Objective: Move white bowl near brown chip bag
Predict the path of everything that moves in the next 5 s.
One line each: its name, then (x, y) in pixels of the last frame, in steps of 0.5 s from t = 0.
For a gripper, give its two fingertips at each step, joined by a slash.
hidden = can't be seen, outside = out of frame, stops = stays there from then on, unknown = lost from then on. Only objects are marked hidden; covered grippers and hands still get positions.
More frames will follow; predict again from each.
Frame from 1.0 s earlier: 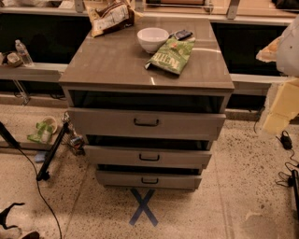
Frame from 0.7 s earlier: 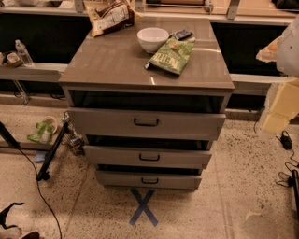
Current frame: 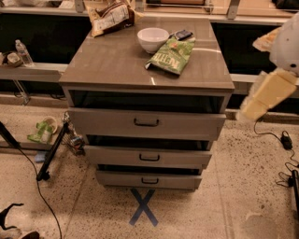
robot gripper with yellow fingers: (242, 119)/(243, 106) (214, 82)/(219, 72) (194, 61)/(198, 52) (194, 59)/(197, 51) (184, 58)/(186, 50) (164, 54)/(168, 47) (153, 49)/(156, 43) (151, 49)/(154, 42) (148, 49)/(152, 41) (144, 48)/(149, 39) (142, 46)/(147, 37)

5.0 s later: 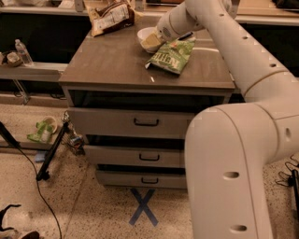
white bowl: (153, 40) (151, 39) (143, 38) (132, 34) (118, 24) (114, 28) (109, 31) (106, 32) stops
robot gripper with yellow fingers: (142, 46)/(147, 37) (140, 46)/(144, 38) (133, 44)/(136, 38) (123, 40)/(126, 35) (110, 33)/(113, 28) (105, 37)/(108, 32) (100, 41)/(103, 35) (96, 43)/(100, 33) (92, 52)/(100, 31) (99, 51)/(104, 28) (119, 38)/(124, 22)

